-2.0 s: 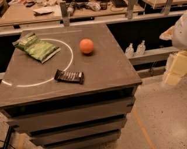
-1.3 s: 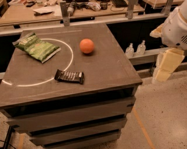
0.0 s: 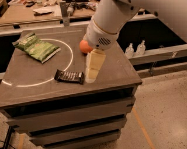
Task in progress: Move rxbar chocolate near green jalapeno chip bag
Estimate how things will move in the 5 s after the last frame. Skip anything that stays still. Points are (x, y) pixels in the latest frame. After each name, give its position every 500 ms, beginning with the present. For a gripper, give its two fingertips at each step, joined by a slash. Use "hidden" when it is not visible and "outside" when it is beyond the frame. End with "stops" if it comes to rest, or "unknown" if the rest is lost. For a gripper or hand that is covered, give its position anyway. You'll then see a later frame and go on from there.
black rxbar chocolate bar: (69, 77) (69, 77) (69, 77) (69, 77) (69, 77) (69, 77) (69, 78) (69, 78) (70, 76) (72, 74) (73, 73)
robot gripper: (90, 81)/(84, 39) (79, 89)/(77, 47) (72, 97)/(72, 54) (70, 98)/(72, 57) (69, 99)/(72, 60) (70, 96)/(73, 65) (70, 93)/(73, 71) (70, 94)/(73, 69) (70, 99)/(73, 63) (72, 98)/(75, 61) (75, 94)/(78, 58)

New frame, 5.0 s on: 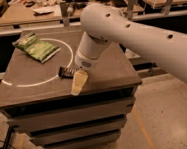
black rxbar chocolate bar: (73, 73) (73, 73) (73, 73) (72, 74) (70, 78) (70, 78) (72, 76) (72, 68) (67, 58) (62, 49) (58, 43)
robot gripper: (75, 94)/(78, 58) (76, 91)/(79, 58) (76, 88)/(79, 61) (76, 87)/(78, 69) (76, 84)/(77, 74) (76, 84)/(77, 74) (79, 82)/(80, 73) (78, 74)/(79, 65) (74, 64)/(75, 55) (68, 55)/(70, 47) (64, 50)/(65, 42)

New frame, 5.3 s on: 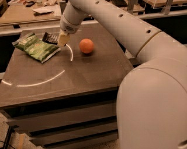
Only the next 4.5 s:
black rxbar chocolate bar: (55, 39) (52, 36) (53, 35) (54, 34) (58, 39) (61, 45) stops
robot gripper: (60, 46)/(62, 38) (58, 43)/(60, 35) (58, 42)/(60, 35) (59, 42)/(61, 34) (57, 45)/(62, 34) (55, 49)/(62, 31) (53, 51)/(61, 30) (54, 45)/(61, 25) (56, 38)/(63, 18) (64, 34)/(70, 12)

